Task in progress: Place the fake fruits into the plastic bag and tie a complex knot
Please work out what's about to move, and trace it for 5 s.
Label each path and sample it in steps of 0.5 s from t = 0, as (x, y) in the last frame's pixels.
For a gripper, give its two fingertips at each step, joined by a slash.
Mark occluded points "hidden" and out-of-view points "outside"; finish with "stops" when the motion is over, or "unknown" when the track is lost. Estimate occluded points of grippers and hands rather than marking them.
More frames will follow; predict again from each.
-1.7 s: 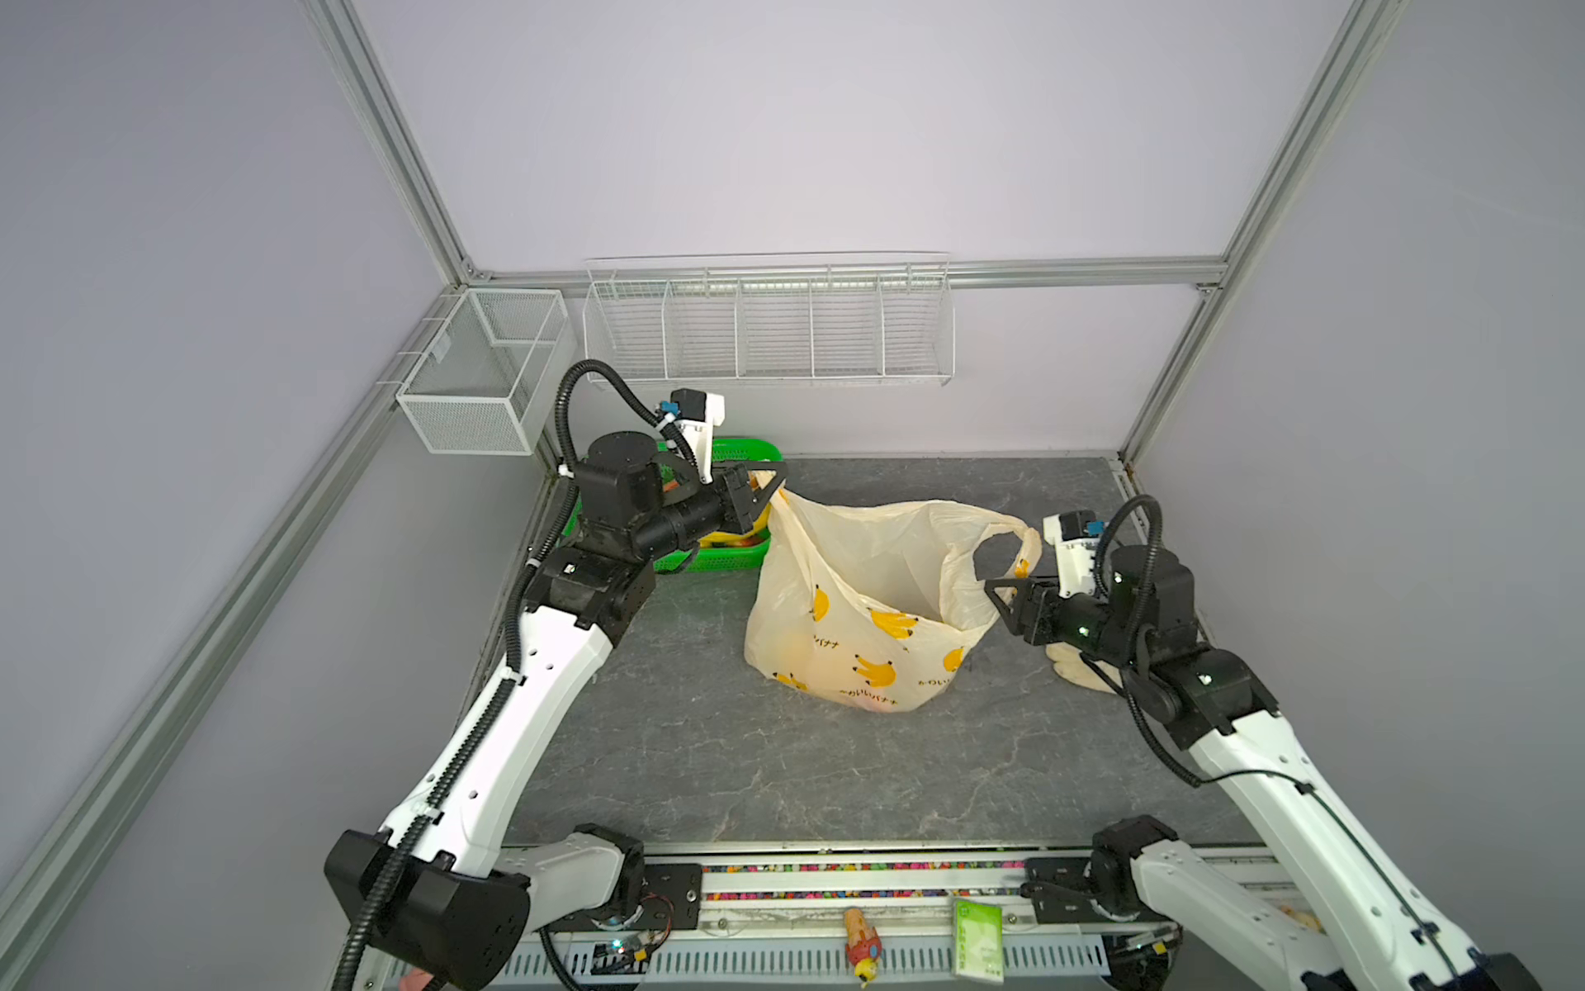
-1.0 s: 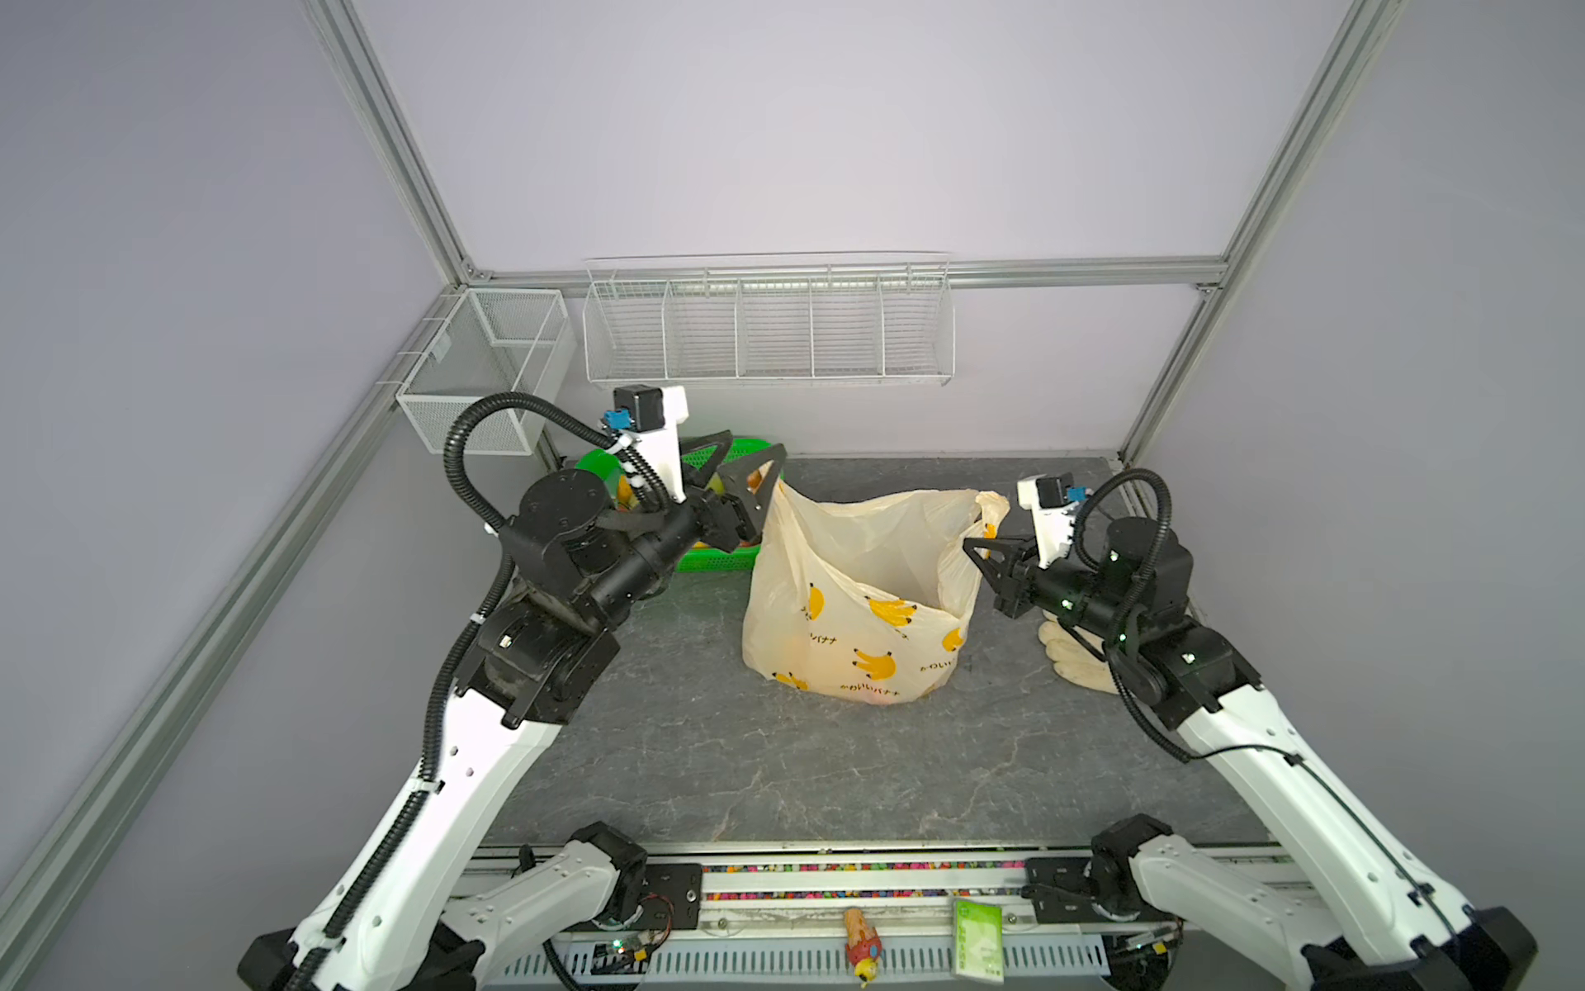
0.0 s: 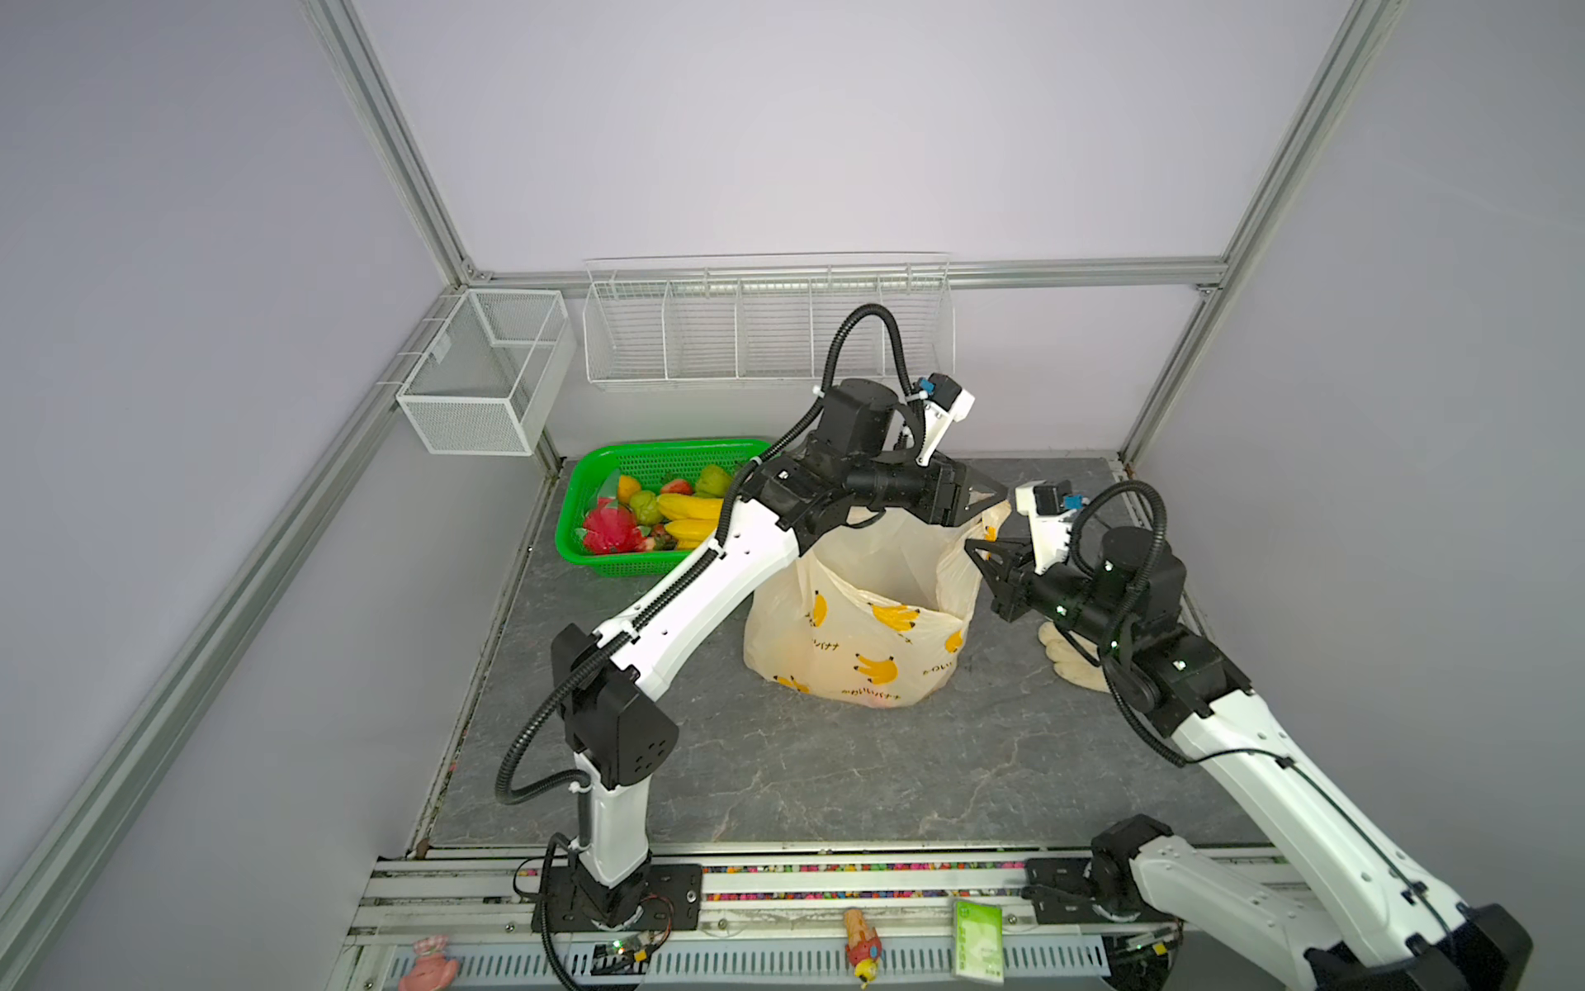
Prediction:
robot's left gripper: (975, 479)/(1007, 496) (993, 497)/(1005, 503) (999, 501)/(1000, 502) (991, 501)/(993, 501) (979, 494)/(980, 494) (969, 491)/(970, 491) (958, 489)/(960, 489) (936, 486)/(937, 485) stops
robot's right gripper: (964, 543)/(967, 542) (965, 543)/(967, 542) (963, 559)/(1001, 544) (944, 557)/(981, 518) (944, 562)/(951, 554) (926, 548)/(976, 519) (925, 495)/(982, 493) (941, 533)/(970, 532) (918, 557)/(974, 537) (933, 531)/(974, 490) (924, 539)/(928, 529)

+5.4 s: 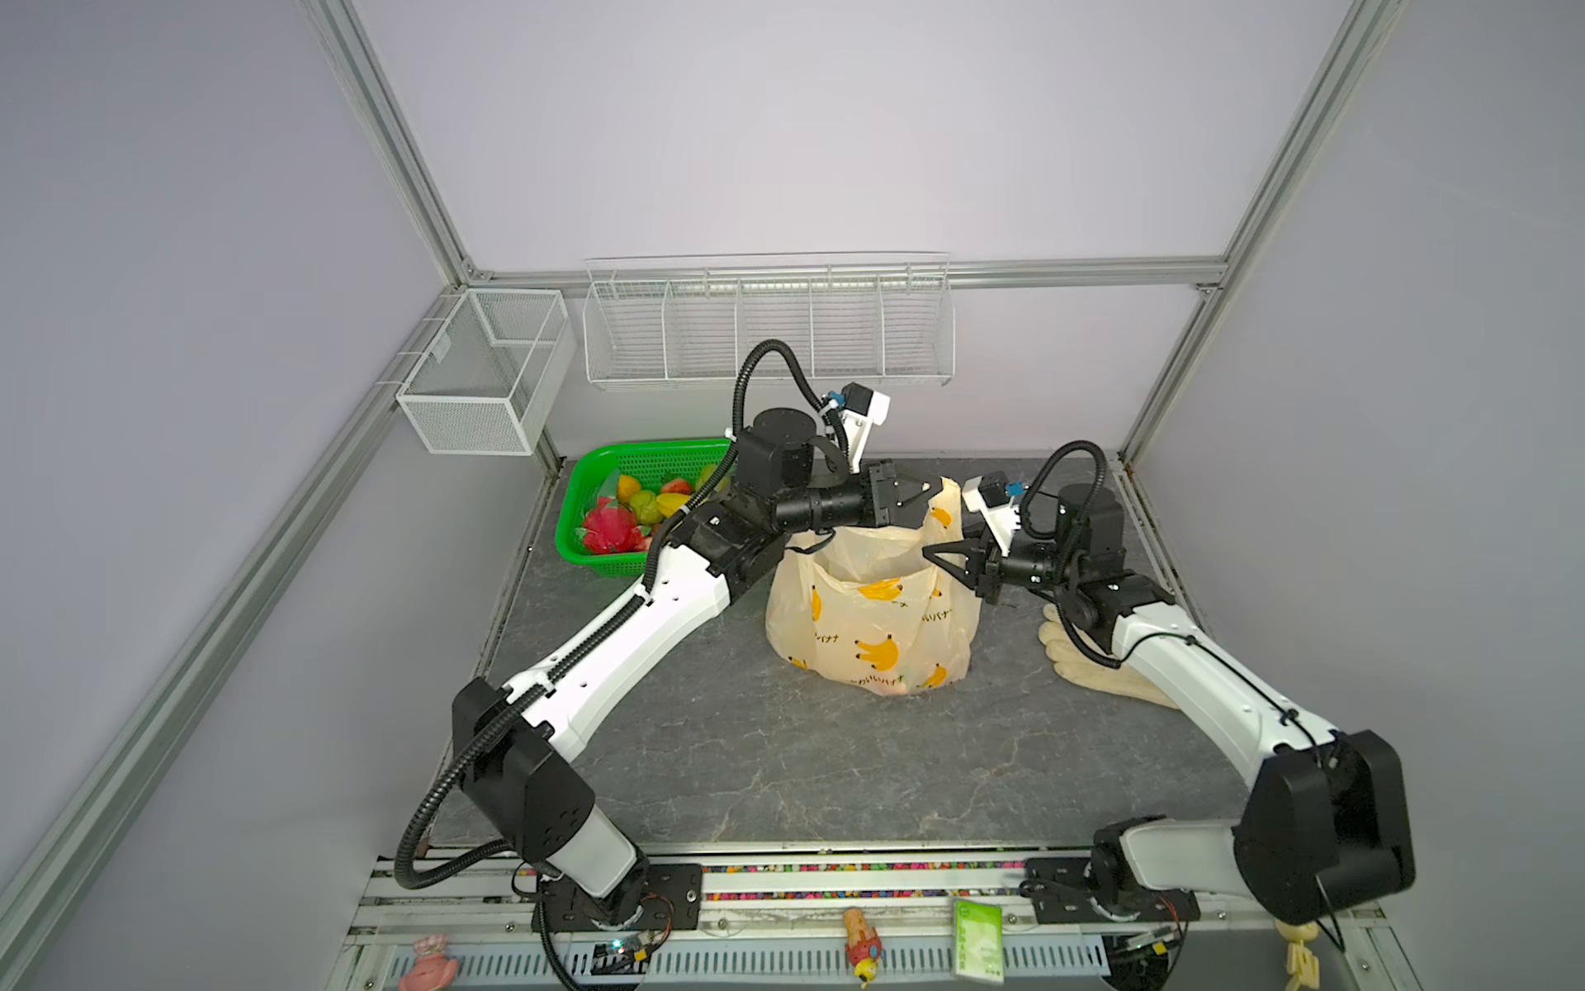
robot's left gripper: (939, 486)/(940, 486) (942, 481)/(943, 480) (939, 478)/(940, 478) (919, 486)/(920, 486) (918, 485)/(919, 484) (919, 480)/(920, 480) (921, 476)/(922, 475) (922, 476)/(923, 476) (901, 467)/(931, 479) (771, 504)/(816, 545) (770, 498)/(806, 541)
robot's right gripper: (922, 551)/(926, 544) (909, 536)/(948, 505) (912, 519)/(952, 512) (911, 543)/(948, 533) (905, 534)/(951, 497) (931, 550)/(957, 506) (922, 548)/(933, 518) (913, 527)/(914, 523) (922, 526)/(922, 524) stops

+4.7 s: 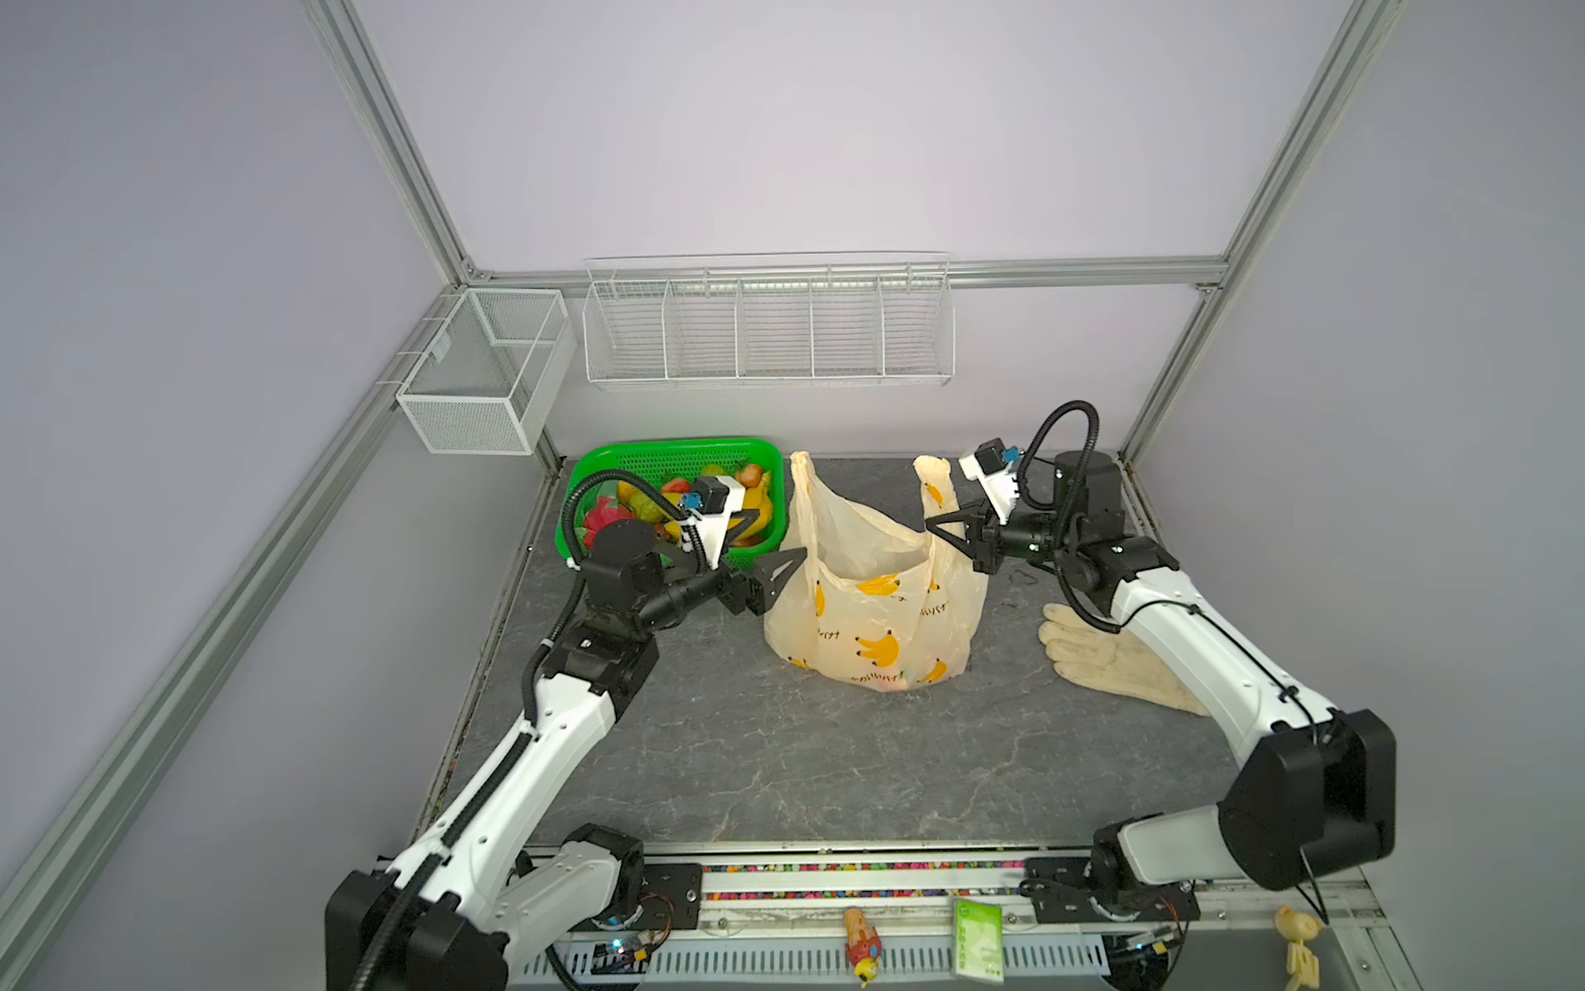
robot's left gripper: (756, 514)/(801, 551) (770, 487)/(806, 536) (786, 488)/(812, 548) (814, 473)/(833, 530) (828, 482)/(837, 516) (833, 505)/(835, 510) (842, 511)/(854, 547) (822, 491)/(840, 538) (831, 509)/(832, 511) (882, 525)/(883, 527) (890, 527)/(890, 529)

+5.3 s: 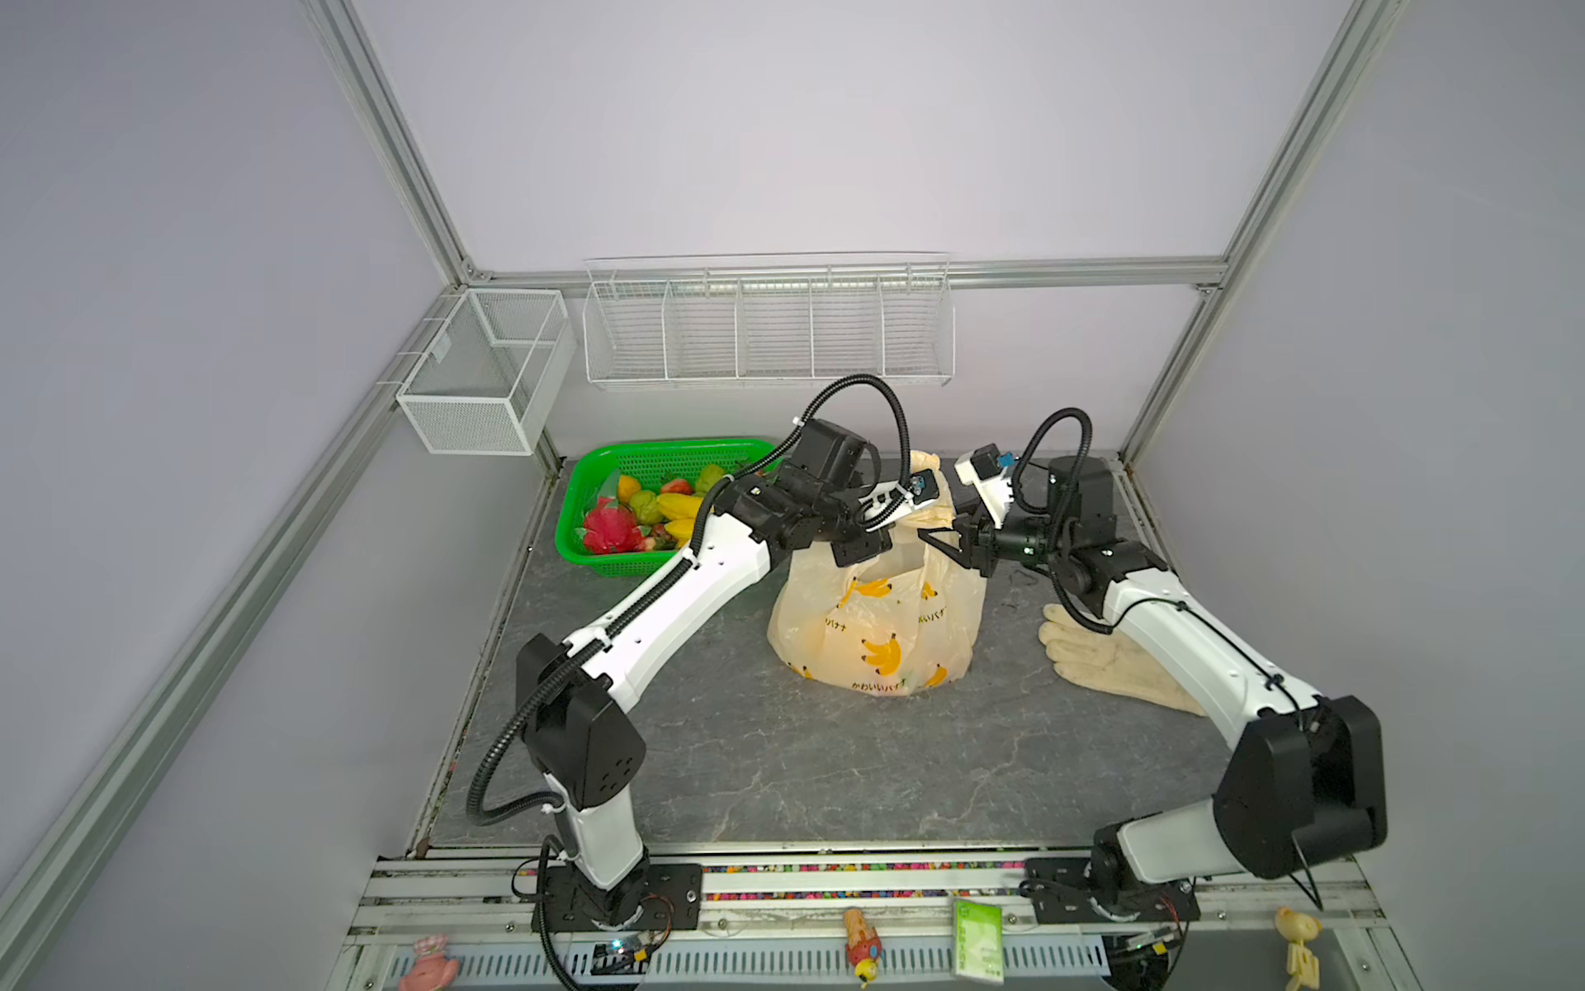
robot's left gripper: (892, 524)/(893, 526) (894, 523)/(895, 525) (898, 522)/(898, 523) (901, 520)/(902, 522) (905, 524)/(905, 526) (901, 514)/(910, 537) (904, 467)/(927, 512) (939, 491)/(939, 493) (924, 487)/(925, 489) (905, 520)/(907, 522) (899, 529)/(901, 532)

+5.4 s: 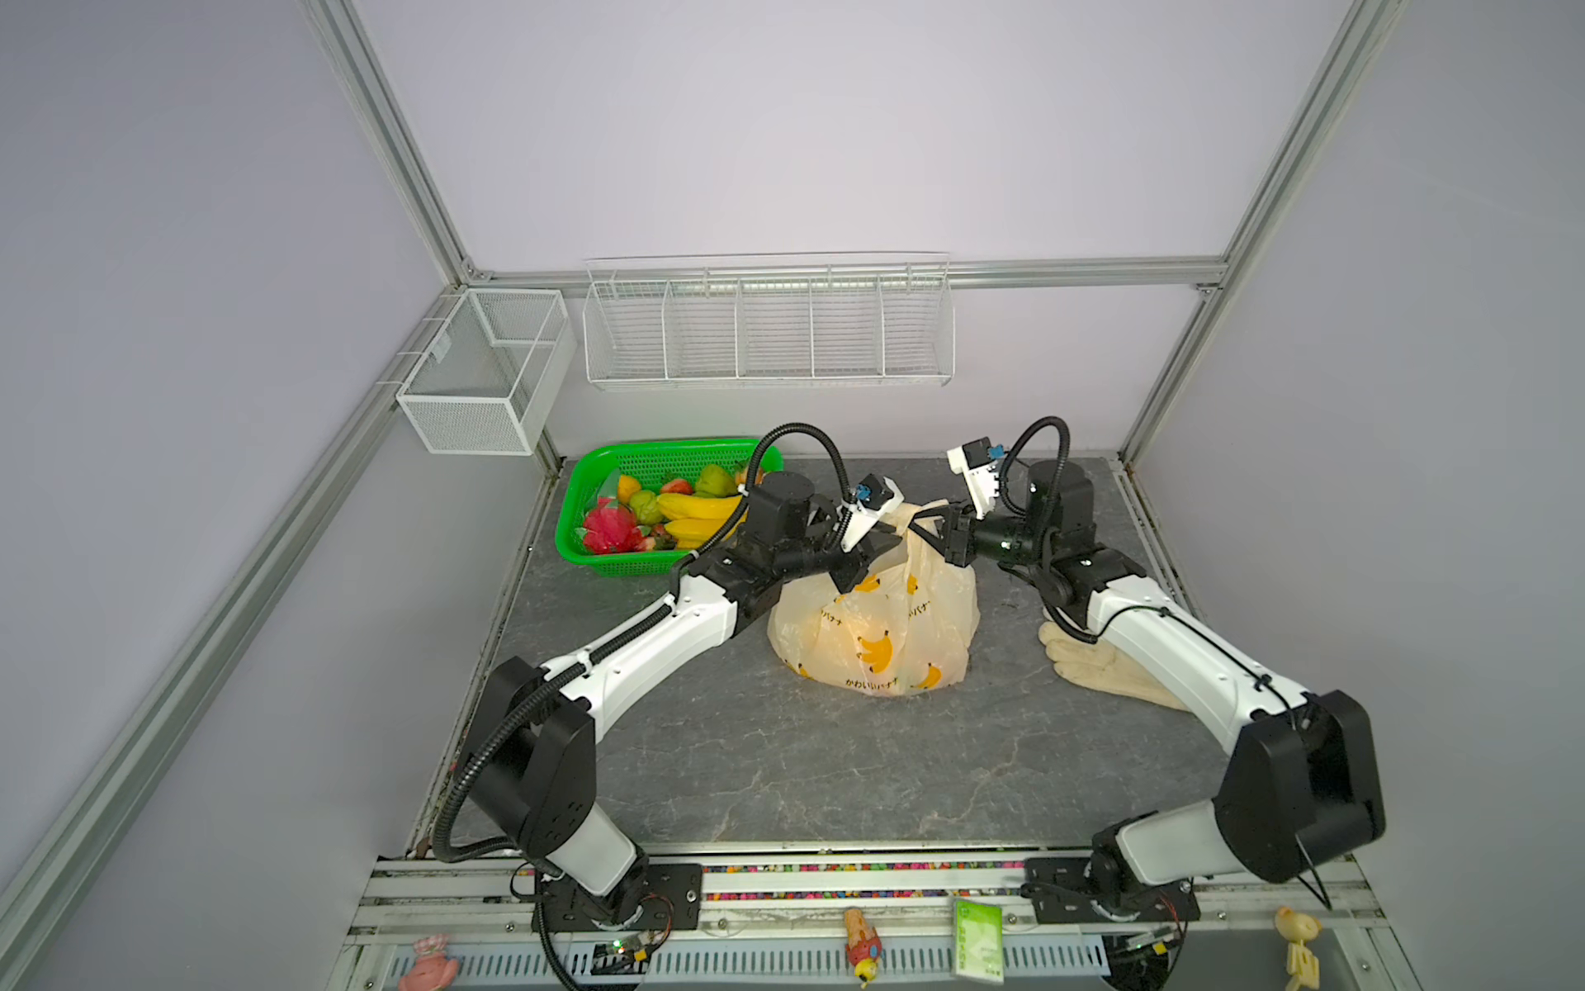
robot's left gripper: (894, 531)/(899, 540) (894, 533)/(895, 535) (898, 536)/(899, 537) (905, 542)/(906, 543) (915, 548)/(916, 550) (915, 549)/(921, 557) (859, 514)/(881, 552) (852, 529)/(877, 587) (860, 516)/(882, 559) (873, 526)/(877, 535) (860, 545)/(861, 546)

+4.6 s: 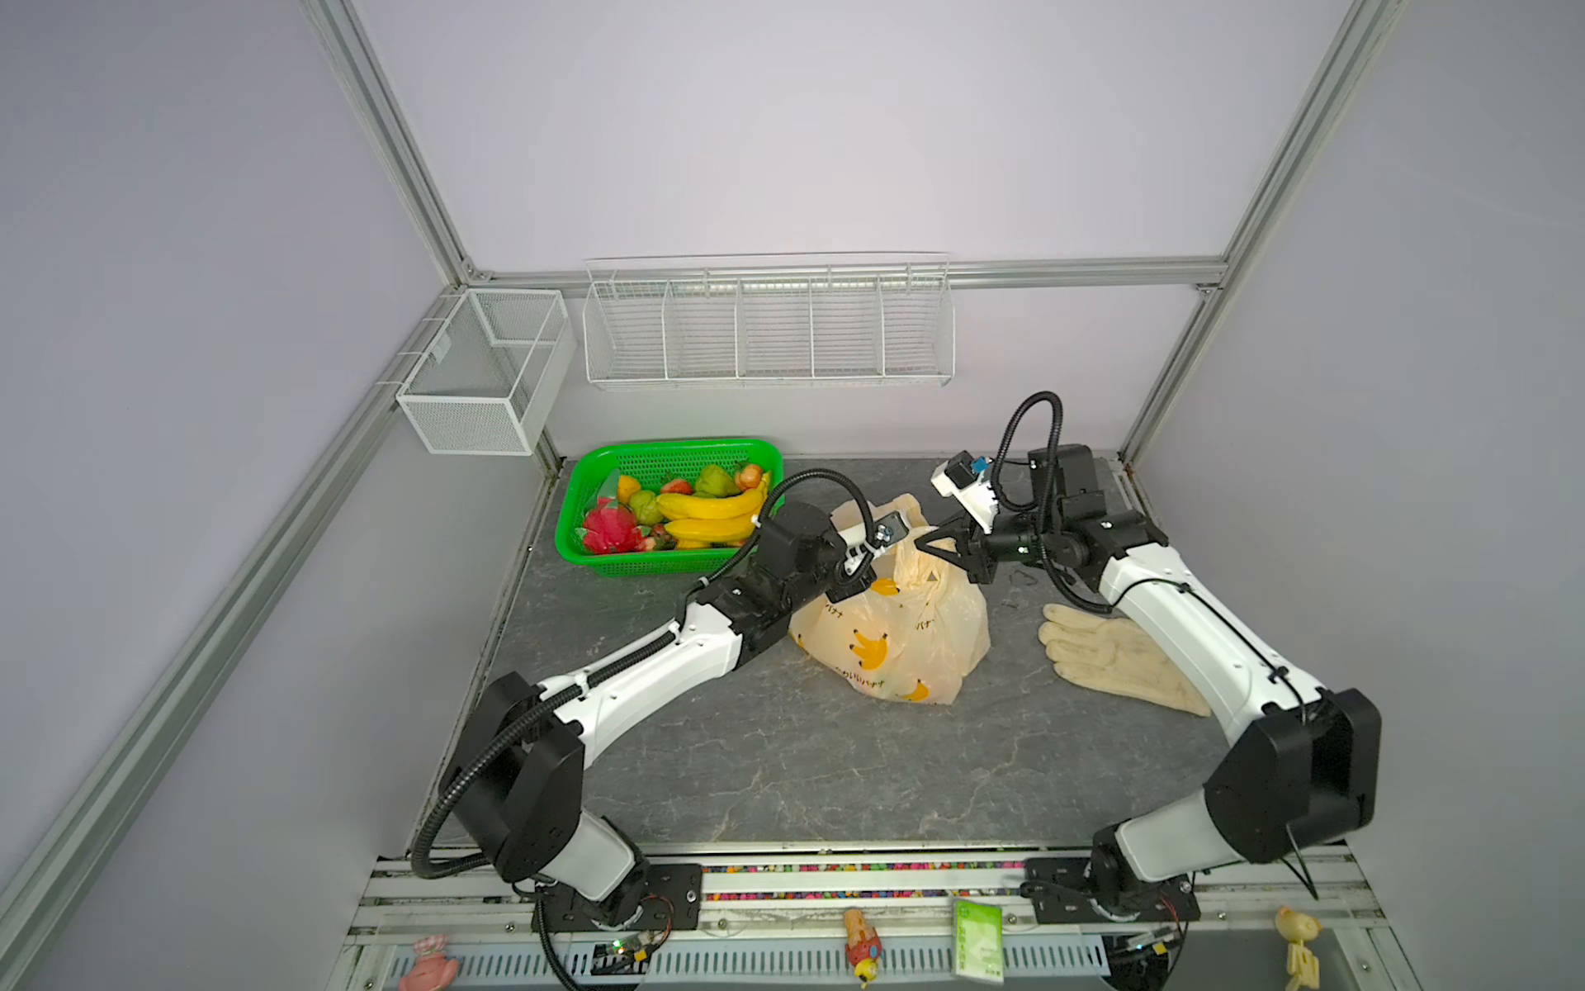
robot's left gripper: (873, 532)/(874, 534) (857, 551)/(858, 553) (835, 510)/(862, 552) (874, 524)/(893, 569) (886, 539)/(894, 562) (890, 547)/(891, 549) (883, 548)/(883, 550) (881, 546)/(882, 548) (858, 532)/(871, 563) (853, 543)/(854, 545) (859, 529)/(861, 530)
robot's right gripper: (916, 545)/(917, 543) (900, 535)/(901, 533) (895, 547)/(896, 545) (894, 548)/(894, 545) (893, 546)/(894, 543) (891, 540)/(892, 530) (891, 566)/(897, 529) (887, 554)/(889, 541) (888, 546)/(888, 544) (891, 548)/(891, 546) (892, 520)/(893, 517)

